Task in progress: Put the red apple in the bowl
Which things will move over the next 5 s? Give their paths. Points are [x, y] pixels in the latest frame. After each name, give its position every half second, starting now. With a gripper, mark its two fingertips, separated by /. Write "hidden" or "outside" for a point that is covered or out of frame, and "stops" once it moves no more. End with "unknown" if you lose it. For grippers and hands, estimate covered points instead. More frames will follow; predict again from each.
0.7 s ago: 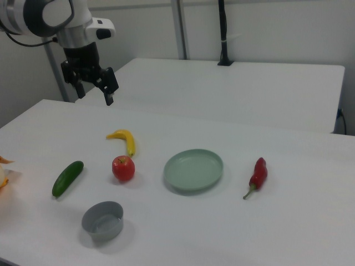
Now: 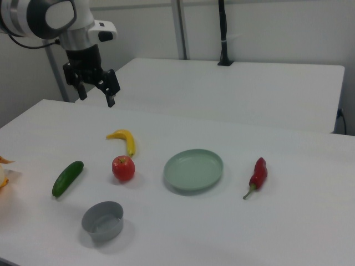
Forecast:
red apple: [123, 168] [123, 168] [123, 168] [123, 168] [123, 168] [123, 168] [121, 163] [117, 154] [114, 146] [107, 159] [99, 176]
gripper: [112, 106]/[87, 99] [126, 113]/[102, 107] [127, 128]/[104, 123] [130, 147]/[107, 145] [135, 160]/[112, 159] [136, 166]/[113, 166] [137, 167]/[115, 168] [136, 167]/[118, 168] [128, 148]/[109, 149] [107, 139]/[86, 139] [103, 165]/[82, 163]

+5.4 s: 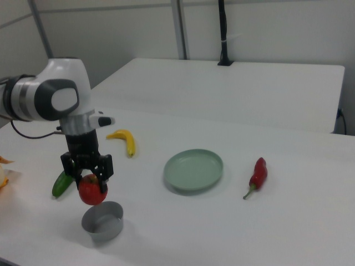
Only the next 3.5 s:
red apple: [93, 190] [96, 200] [99, 211] [101, 219] stops
gripper: [105, 190]/[84, 188] [113, 209]/[93, 208] [114, 216]/[94, 214] [118, 209]/[93, 206] [115, 151]/[92, 148] [93, 108]/[70, 102] [107, 108]/[85, 100] [116, 103]/[93, 97]

